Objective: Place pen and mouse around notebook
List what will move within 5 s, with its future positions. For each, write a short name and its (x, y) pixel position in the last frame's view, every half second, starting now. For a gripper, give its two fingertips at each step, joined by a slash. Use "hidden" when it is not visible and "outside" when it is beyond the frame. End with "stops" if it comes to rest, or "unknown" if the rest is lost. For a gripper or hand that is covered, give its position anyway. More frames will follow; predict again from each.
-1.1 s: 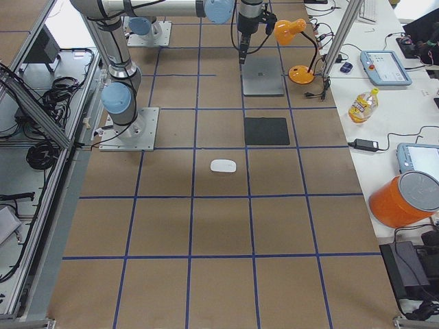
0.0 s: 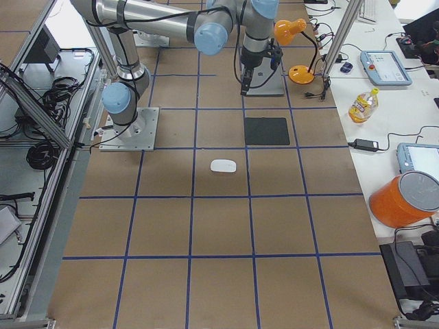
white computer mouse: (223, 166) (223, 166) (223, 166) (223, 166) (223, 166) (231, 158) (248, 143) (265, 127) stops
pink pen: hidden hidden hidden (220, 10) (220, 9) (220, 13) (220, 21) (220, 30) (224, 41) (227, 54) (227, 67)
left gripper: outside outside outside (222, 12)/(221, 8) (222, 11)/(221, 8) (222, 14)/(221, 12) (222, 22)/(220, 20) (222, 31)/(220, 28) (226, 41)/(223, 40) (229, 52)/(225, 52) (229, 65)/(225, 65)
right gripper: (244, 95)/(244, 88) (238, 124)/(239, 115) (233, 152)/(234, 142) (229, 175)/(229, 164) (226, 175)/(226, 164) (233, 166)/(233, 155) (250, 150)/(250, 140) (267, 134)/(267, 124) (270, 133)/(270, 122) (264, 117)/(264, 107) (253, 88)/(253, 80)

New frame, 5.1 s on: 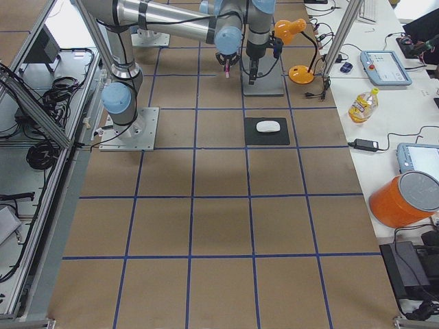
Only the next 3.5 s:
left gripper: (229, 66)/(225, 66) (231, 62)/(224, 62) (233, 57)/(223, 57) (234, 55)/(222, 55) outside outside outside outside
right gripper: (251, 84)/(252, 77) (245, 76)/(246, 68) (239, 67)/(239, 60) (236, 62)/(236, 55) stops

